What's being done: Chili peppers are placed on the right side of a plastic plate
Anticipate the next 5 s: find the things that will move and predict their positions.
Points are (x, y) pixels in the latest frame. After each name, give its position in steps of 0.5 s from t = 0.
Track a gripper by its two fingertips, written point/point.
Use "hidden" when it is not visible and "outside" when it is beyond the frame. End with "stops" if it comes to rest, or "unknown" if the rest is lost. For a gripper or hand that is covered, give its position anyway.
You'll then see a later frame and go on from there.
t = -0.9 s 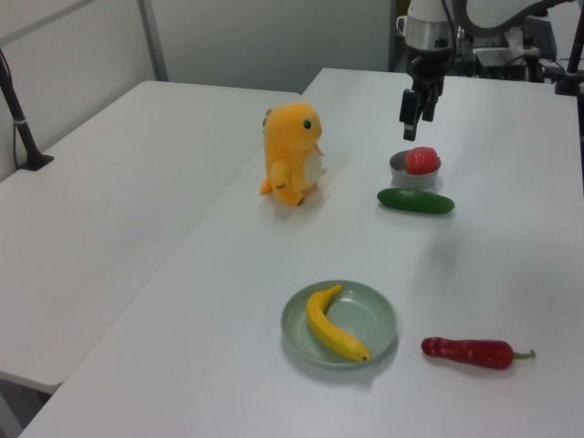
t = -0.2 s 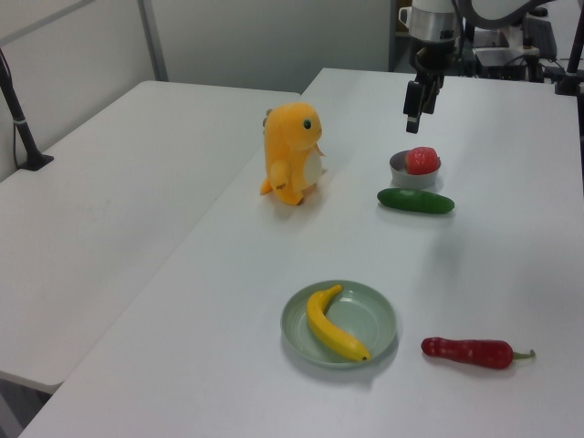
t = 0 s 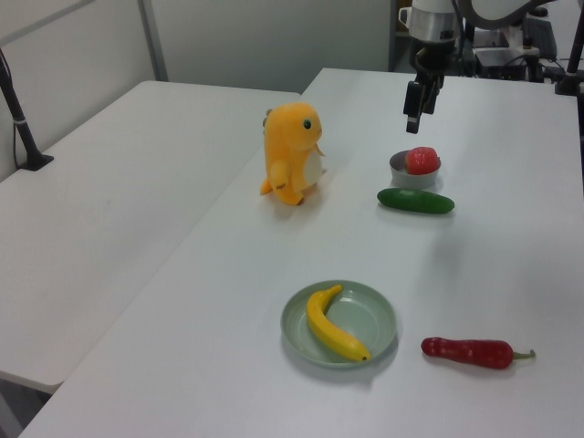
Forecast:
red chili pepper: (473, 352) (473, 352) (473, 352) (473, 352) (473, 352) (473, 352) (473, 352) (471, 354) (463, 345) (444, 301) (425, 263)
gripper: (429, 115)/(414, 133) (424, 124)/(410, 141) (431, 164)/(423, 187) (460, 218)/(466, 250) (476, 273)/(483, 310) (471, 314)/(477, 355) (463, 330)/(468, 371) (458, 348)/(460, 364) (452, 342)/(453, 356) (431, 293)/(430, 305) (417, 260)/(414, 270)

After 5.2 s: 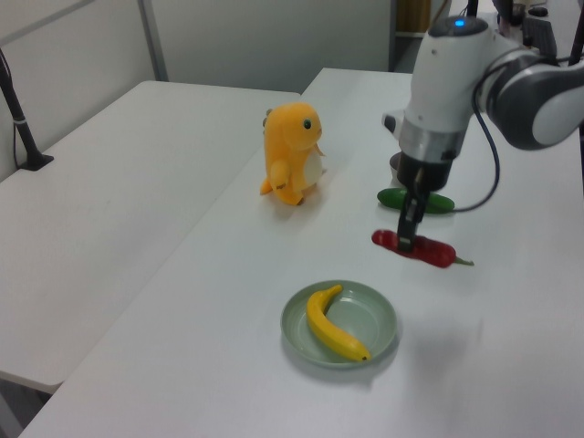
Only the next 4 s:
red chili pepper: (418, 249) (395, 208) (376, 217) (352, 241) (345, 259) (344, 266) stops
gripper: (407, 240)/(404, 250) (387, 196)/(382, 204) (369, 206)/(364, 213) (342, 233)/(335, 239) (344, 239)/(331, 248) (351, 233)/(327, 251) (367, 207)/(348, 229) (415, 157)/(399, 183) (431, 121)/(409, 141)

